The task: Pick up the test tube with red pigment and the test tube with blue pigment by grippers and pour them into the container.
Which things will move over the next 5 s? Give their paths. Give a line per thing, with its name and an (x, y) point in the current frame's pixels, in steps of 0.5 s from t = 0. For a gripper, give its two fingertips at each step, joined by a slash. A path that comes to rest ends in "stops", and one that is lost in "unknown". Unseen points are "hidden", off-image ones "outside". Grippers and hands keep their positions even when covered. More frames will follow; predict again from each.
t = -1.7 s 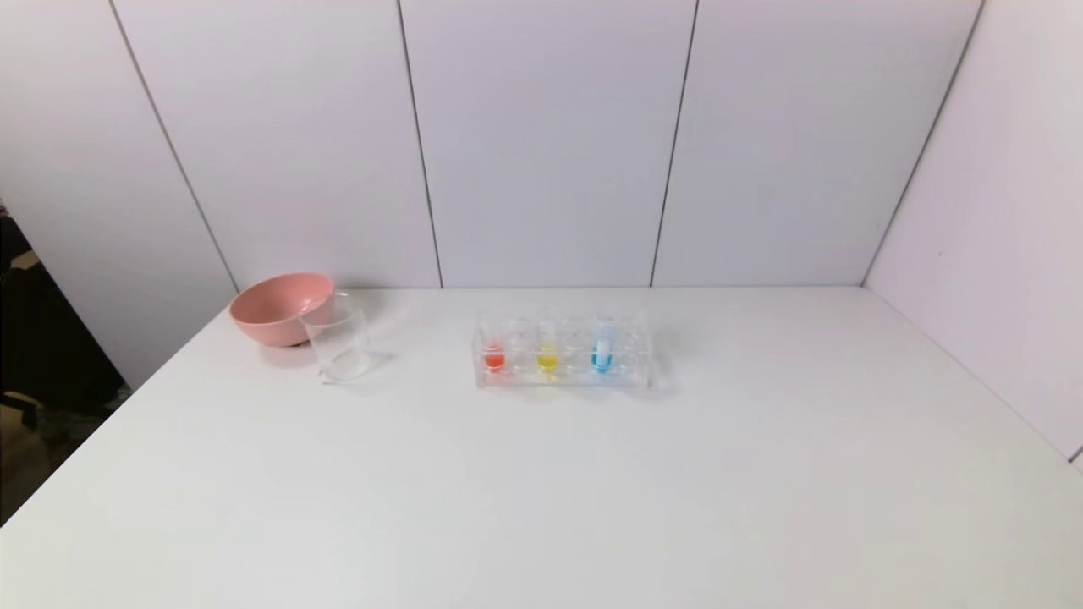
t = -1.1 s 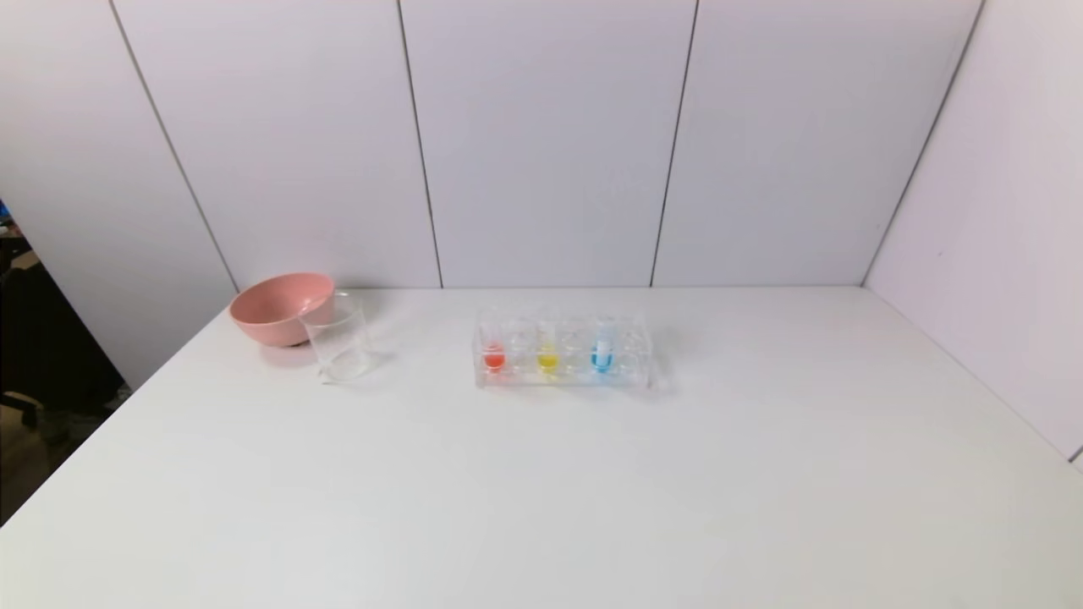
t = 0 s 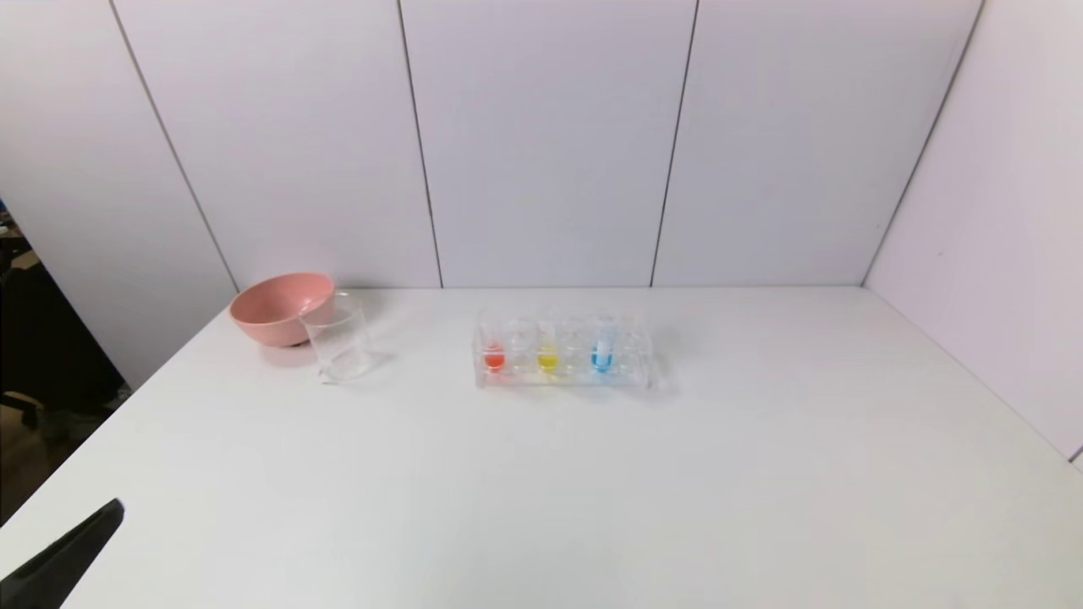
robot's left gripper: outside/(116, 501) (229, 362)/(313, 370) (367, 355)/(453, 363) (421, 347)/(506, 353) (451, 347)/(528, 349) (455, 334)/(527, 336) (460, 332)/(523, 334) (483, 333)/(499, 333) (483, 323)/(500, 324) (477, 284)/(495, 285) (476, 274)/(494, 275)

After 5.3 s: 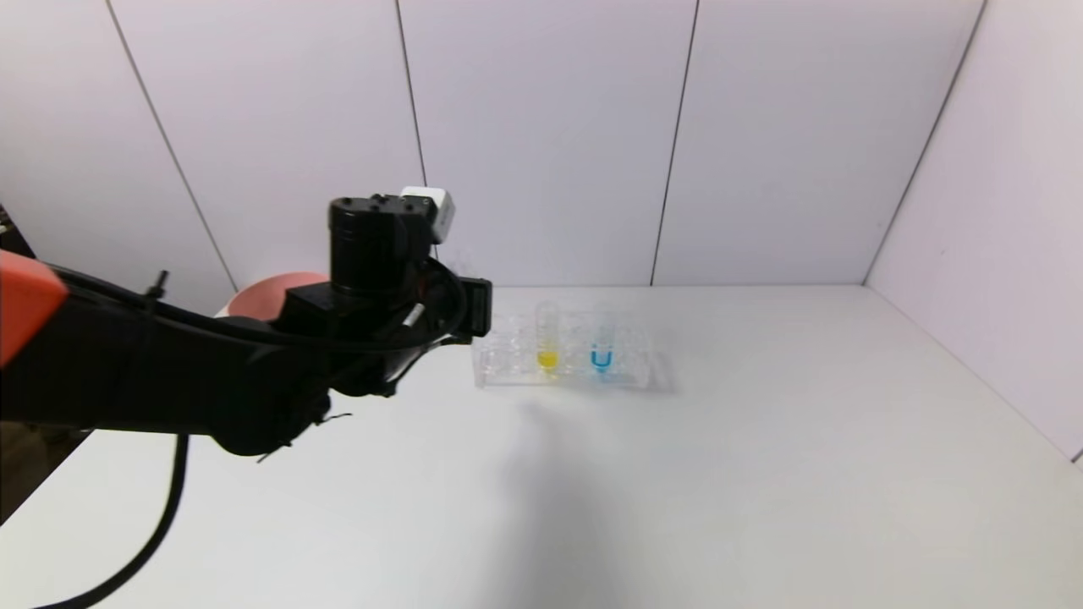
test tube with red pigment: (464, 294) (326, 302) (256, 300) (249, 282) (267, 309) (283, 314) (276, 311) (272, 309) (269, 309) (266, 308) (278, 308)
robot's left gripper: (454, 280)/(472, 282) (315, 290)/(329, 295) (243, 285)/(253, 291) (242, 257)/(251, 261) (265, 295)/(274, 300) (284, 297)/(293, 305) (275, 291)/(284, 302) (278, 293)/(285, 305) stops

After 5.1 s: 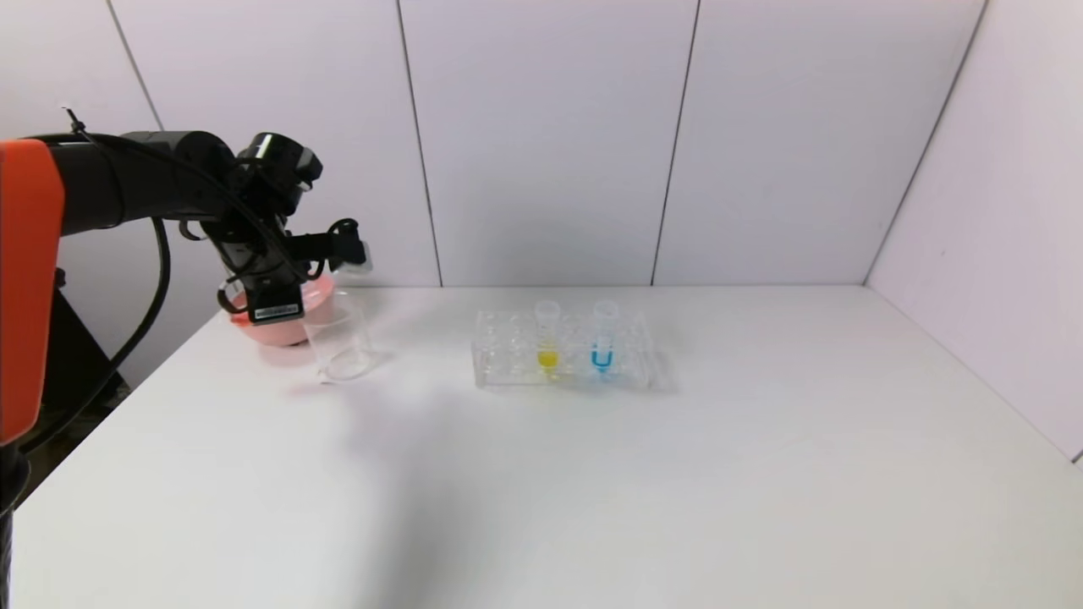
test tube with red pigment: (281, 308) (279, 307) (277, 305) (274, 304) (264, 301) (262, 300) (261, 298) (264, 297) (270, 294) stops
robot's left gripper: (285, 292)/(288, 307) (288, 288)/(291, 303) (286, 287)/(288, 302) (280, 287)/(282, 303) (268, 285)/(269, 301) (263, 283)/(264, 299) (260, 282)/(261, 297) (262, 280)/(263, 296) (266, 277)/(266, 293) stops

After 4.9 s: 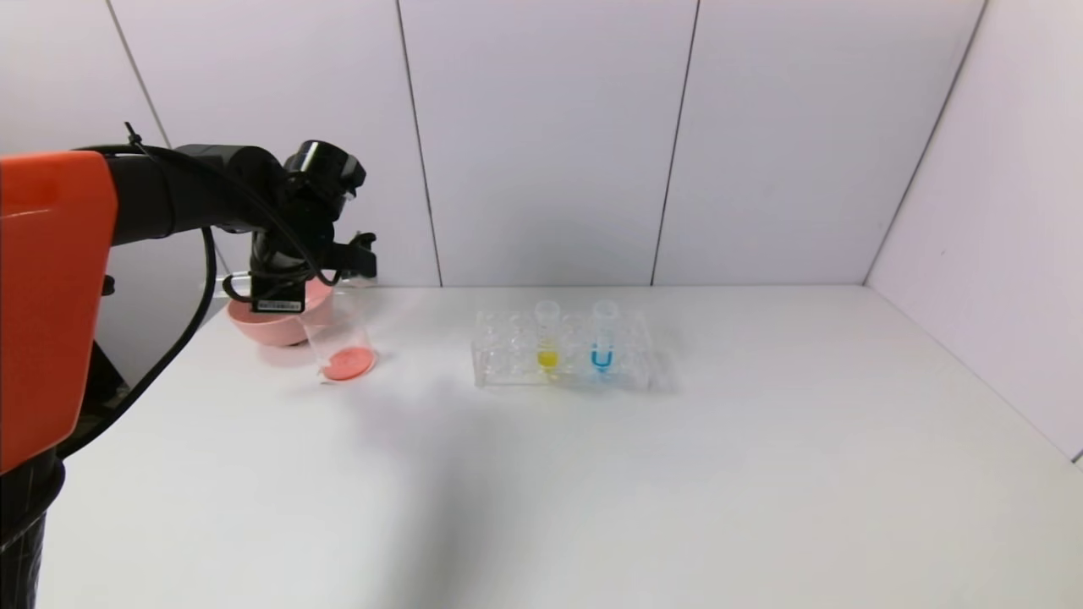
test tube with red pigment: (276, 293) (284, 294) (286, 296) (295, 301) (294, 306) (285, 309) (261, 308) (242, 287) (242, 254) (239, 252) (252, 266)
robot's left gripper: (268, 273)/(268, 290) (276, 274)/(276, 290) (280, 276)/(279, 292) (297, 283)/(297, 299) (302, 296)/(303, 311) (301, 293)/(302, 308) (277, 296)/(281, 310) (247, 279)/(253, 292) (241, 236)/(254, 241) (232, 235)/(248, 236) (241, 240)/(257, 238)

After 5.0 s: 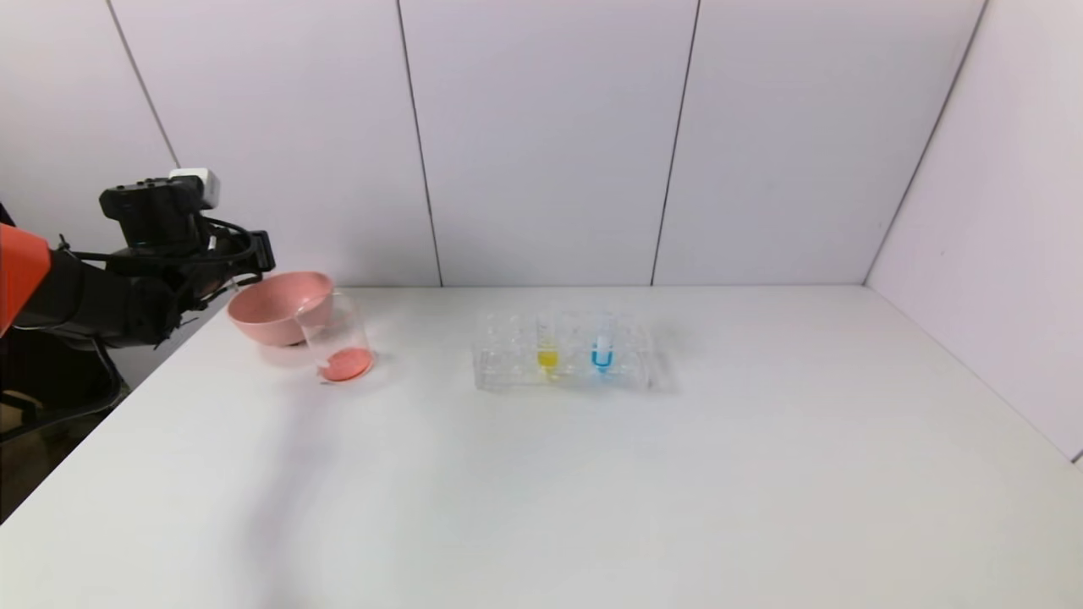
test tube with red pigment: (252, 266) (263, 282) (283, 313) (283, 313) (283, 313) hidden hidden hidden (283, 313) stops
robot's left gripper: (241, 240)/(257, 238) (245, 250)/(268, 248) (225, 251)/(289, 246) (242, 236)/(311, 231) (333, 261)/(396, 261) (443, 295)/(519, 298) (514, 325)/(606, 321) (565, 343)/(654, 344) (596, 353)/(676, 356) (590, 344)/(664, 348) (576, 330)/(647, 332)

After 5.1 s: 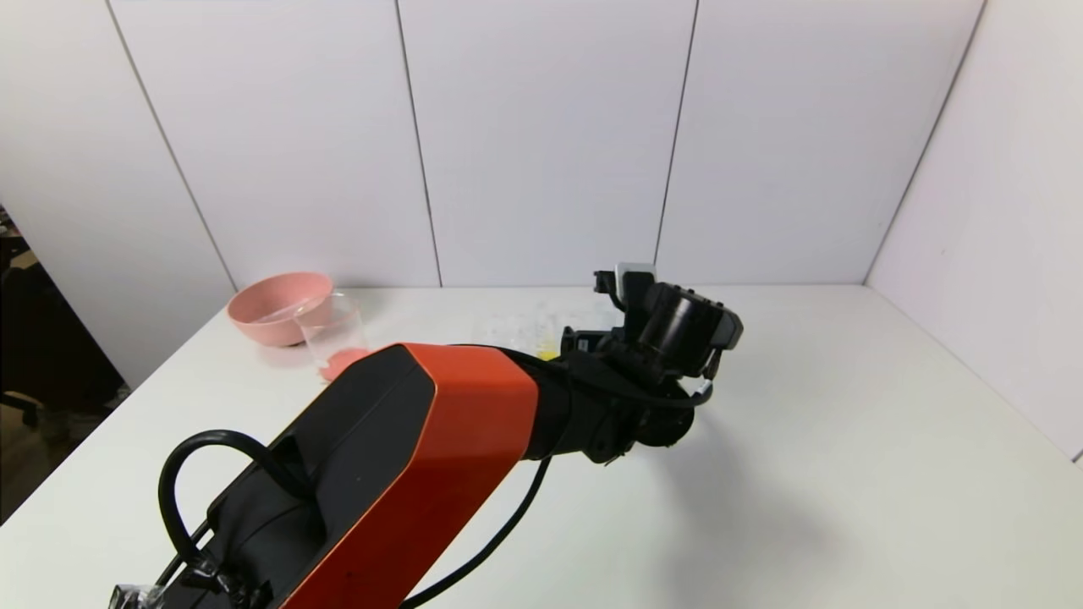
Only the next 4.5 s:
test tube with blue pigment: (602, 340) (602, 340) (601, 337) hidden hidden hidden (592, 323) (477, 310) (363, 296) (271, 286)
robot's left gripper: (575, 330)/(647, 332) (586, 329)/(633, 329) (600, 329)/(616, 329) (602, 310)/(618, 310) (607, 284)/(624, 283) (605, 279)/(623, 278) (581, 313)/(600, 316) (429, 296)/(442, 302) (290, 280)/(298, 287) (253, 266)/(261, 272)

